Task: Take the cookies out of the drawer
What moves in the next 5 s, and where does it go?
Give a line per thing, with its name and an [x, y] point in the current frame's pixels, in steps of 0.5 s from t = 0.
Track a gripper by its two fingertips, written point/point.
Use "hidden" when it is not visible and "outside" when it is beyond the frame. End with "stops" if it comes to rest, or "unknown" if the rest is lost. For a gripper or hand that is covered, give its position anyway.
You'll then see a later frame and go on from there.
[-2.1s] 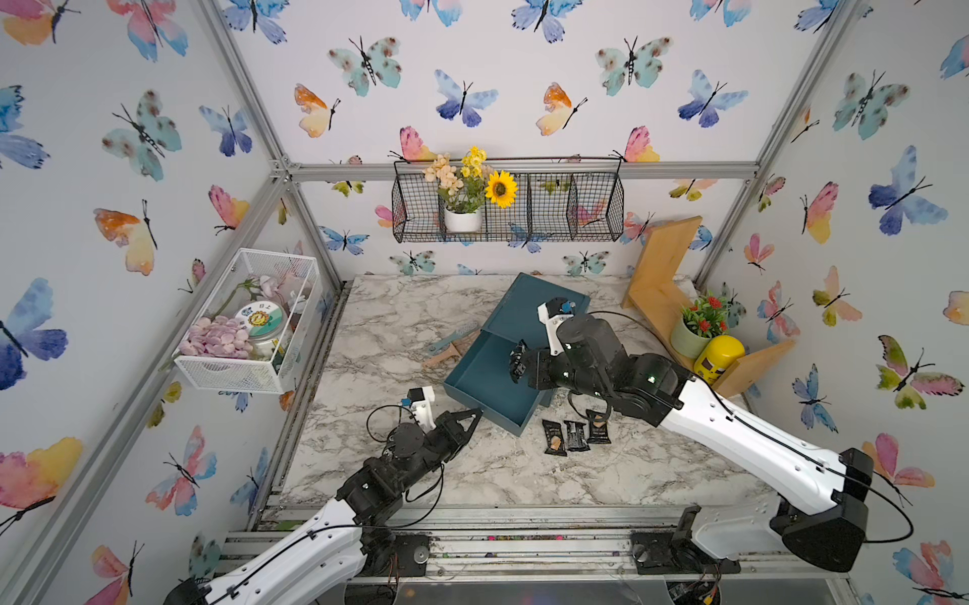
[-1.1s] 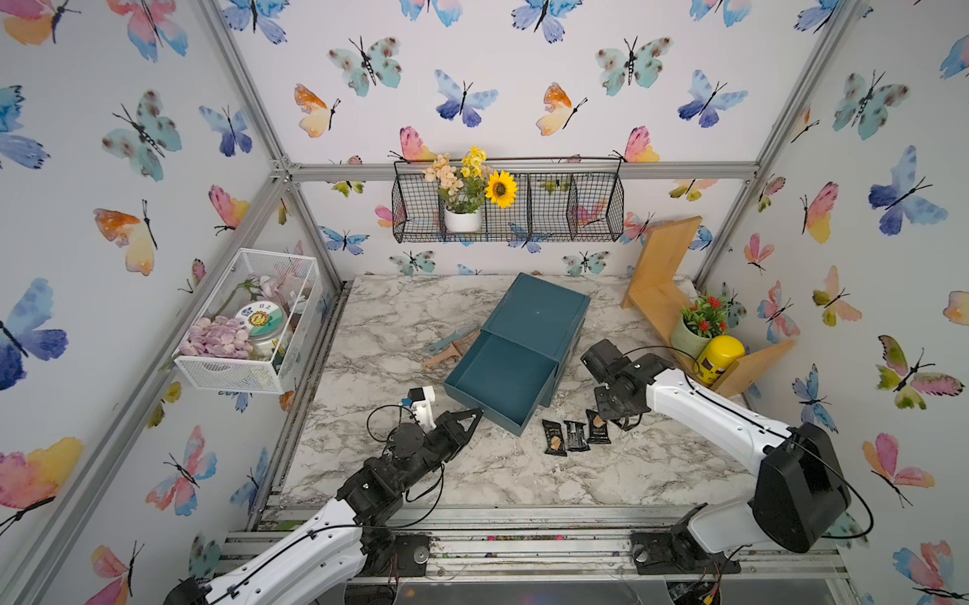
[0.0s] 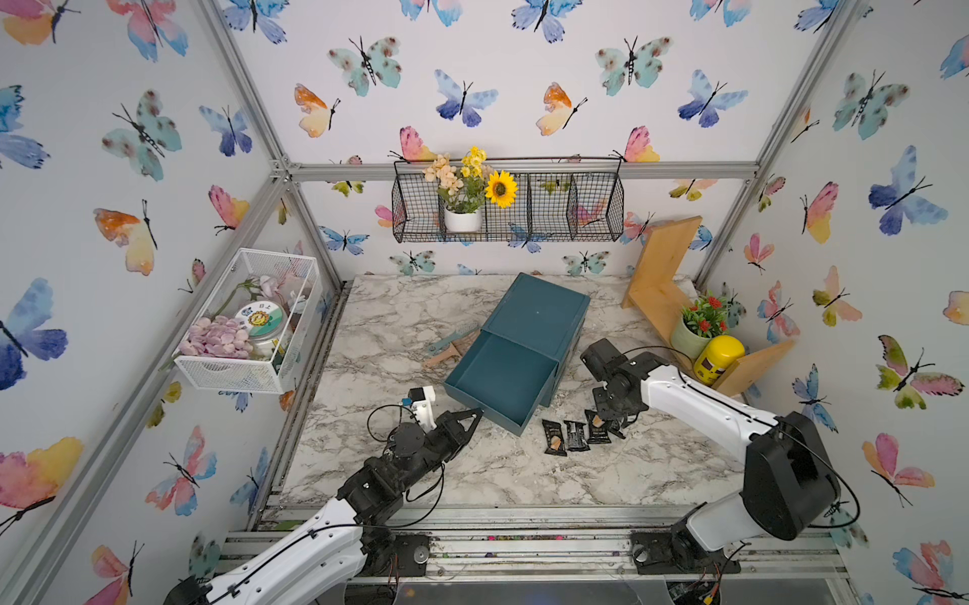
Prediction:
teal upper drawer: [500, 381] [501, 380] [501, 380] [504, 377] [512, 365] [521, 354] [524, 348] stops
robot's left gripper: [480, 412]/[481, 412] [482, 409]/[482, 409] [482, 410]/[483, 409] [487, 403]/[487, 403] [495, 388]/[496, 387] [507, 377]/[508, 376] [510, 366]/[511, 365] [512, 360]/[514, 357] [508, 361]/[514, 354] [512, 360]/[518, 352] [499, 392]/[507, 384]
robot's right gripper: [611, 407]/[620, 406] [604, 424]/[609, 425] [602, 409]/[609, 410] [574, 330]/[580, 330] [549, 335]/[554, 335] stops

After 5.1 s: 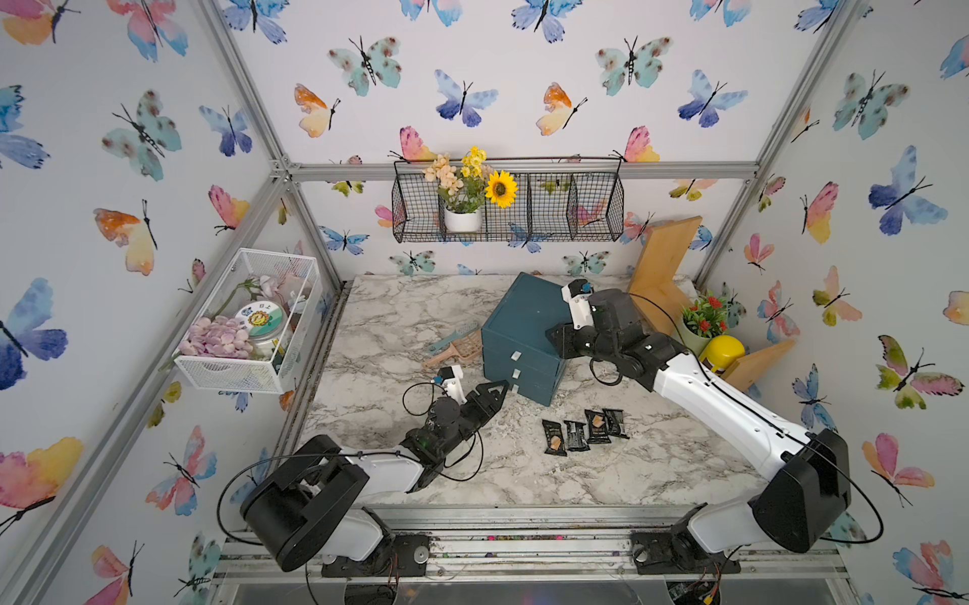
teal lower drawer: [527, 365] [527, 365] [527, 365] [525, 366] [519, 369] [512, 375] [507, 383] [504, 389] [501, 394] stops
green cookie packet: hidden hidden hidden hidden [506, 360] [504, 363] [501, 368] [498, 374] [494, 379] stops
green cookie packet: hidden hidden hidden hidden [516, 378] [513, 385] [508, 397] [504, 403] [501, 411] stops
green cookie packet: hidden hidden hidden hidden [494, 365] [489, 371] [482, 382] [478, 388] [475, 394] stops
robot's left gripper: [500, 392]/[508, 383] [513, 382]/[518, 373] [517, 378]/[520, 371] [519, 373]/[519, 373] [510, 384]/[510, 383] [501, 397]/[501, 397] [497, 413]/[498, 413] [492, 419]/[493, 419] [491, 427]/[491, 427] stops
robot's right gripper: [546, 333]/[554, 332] [550, 330]/[557, 329] [550, 331]/[558, 328] [543, 336]/[550, 333] [509, 365]/[517, 361] [520, 362]/[529, 358] [517, 364]/[527, 360] [518, 365]/[529, 360] [517, 365]/[529, 359] [515, 365]/[529, 358] [488, 382]/[506, 371]

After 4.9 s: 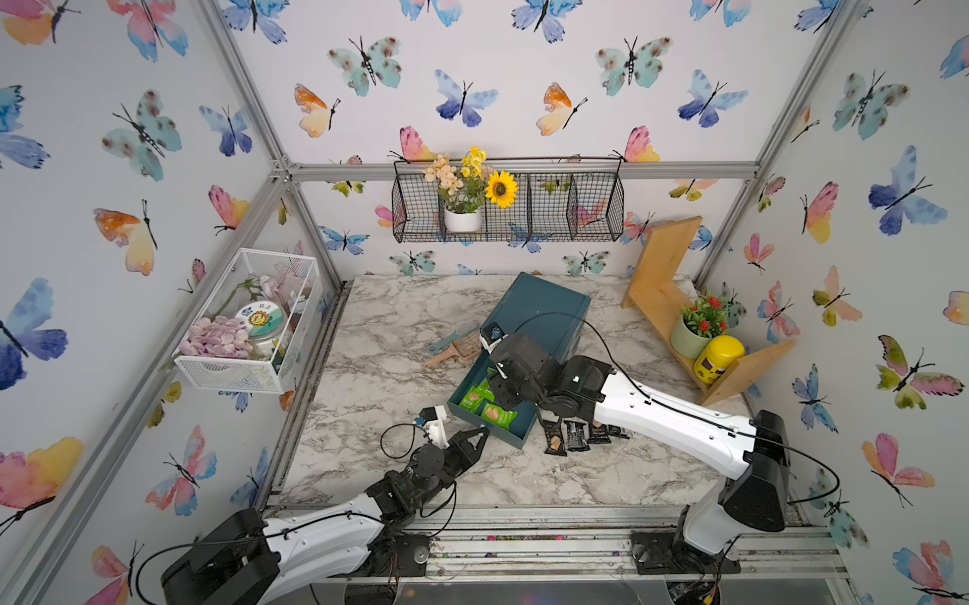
robot's right gripper: [491, 378]/[507, 367] [492, 389]/[515, 381] [498, 387]/[521, 381] [500, 384]/[524, 379] [499, 381]/[521, 378] [502, 378]/[517, 376] [503, 379]/[516, 377] [497, 381]/[510, 378] [511, 402]/[525, 398] [566, 444]/[580, 441] [559, 477]/[572, 475]

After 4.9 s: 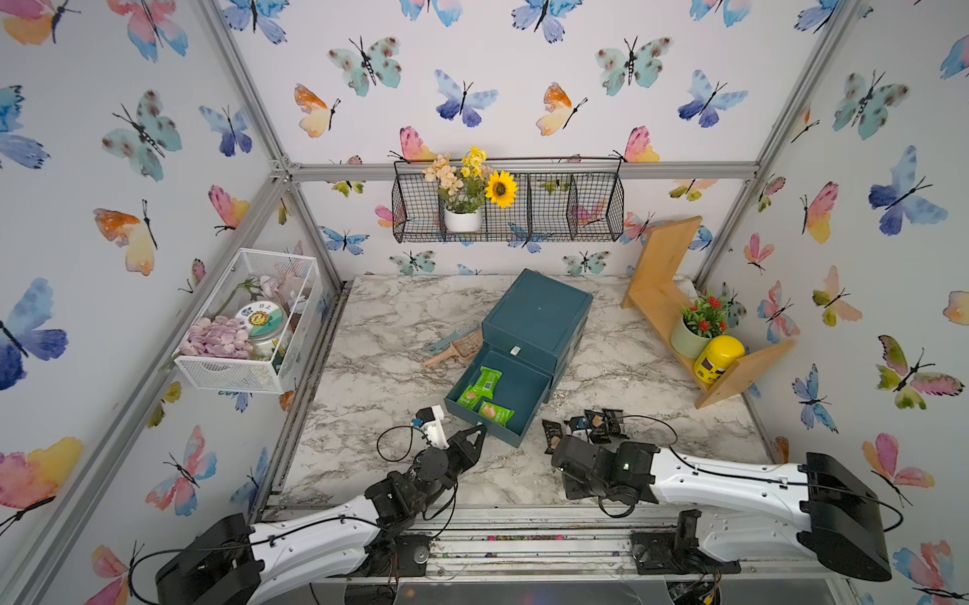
robot's right gripper: [563, 477]/[576, 475] [550, 478]/[568, 476] [530, 440]/[554, 434] [486, 400]/[510, 393] [466, 383]/[495, 384] [464, 376]/[493, 379] [468, 373]/[494, 376] [473, 375]/[492, 377] [476, 374]/[491, 375] [475, 369]/[489, 369] [491, 387]/[503, 386]

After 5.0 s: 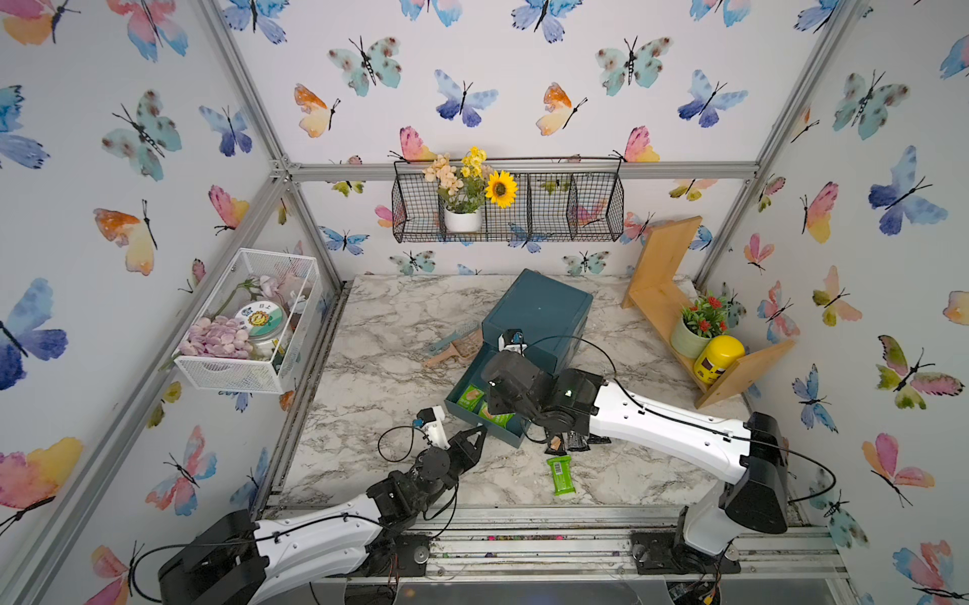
green cookie packet: hidden hidden hidden [497, 413] [497, 413] [497, 413] [495, 410] [513, 402] [584, 457] [586, 475] [584, 475]
robot's right gripper: [489, 386]/[501, 385] [502, 401]/[511, 400] [478, 391]/[499, 385] [495, 393]/[512, 382] [488, 414]/[500, 403] [486, 423]/[492, 417] [489, 418]/[492, 415] [510, 403]/[513, 400] [577, 452]/[582, 451] [579, 469]/[584, 469] [578, 468]/[590, 469]

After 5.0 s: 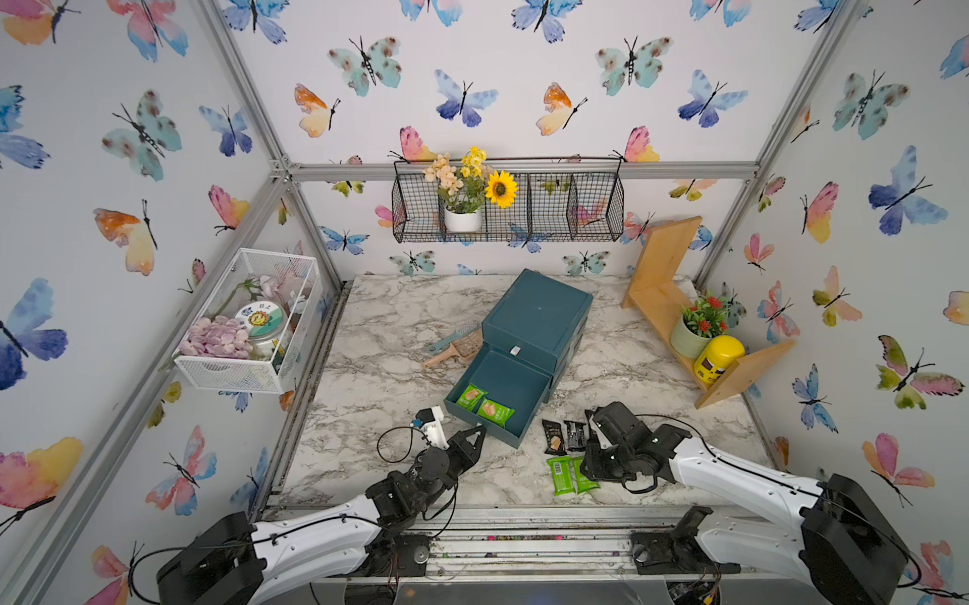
robot's right gripper: [578, 468]/[590, 469] [574, 427]/[591, 426] [501, 394]/[514, 380] [481, 407]/[493, 389] [463, 403]/[477, 384] [467, 394]/[483, 376] [472, 380]/[490, 364] [486, 413]/[502, 393] [484, 424]/[498, 404] [494, 410]/[506, 394] [499, 403]/[508, 391]

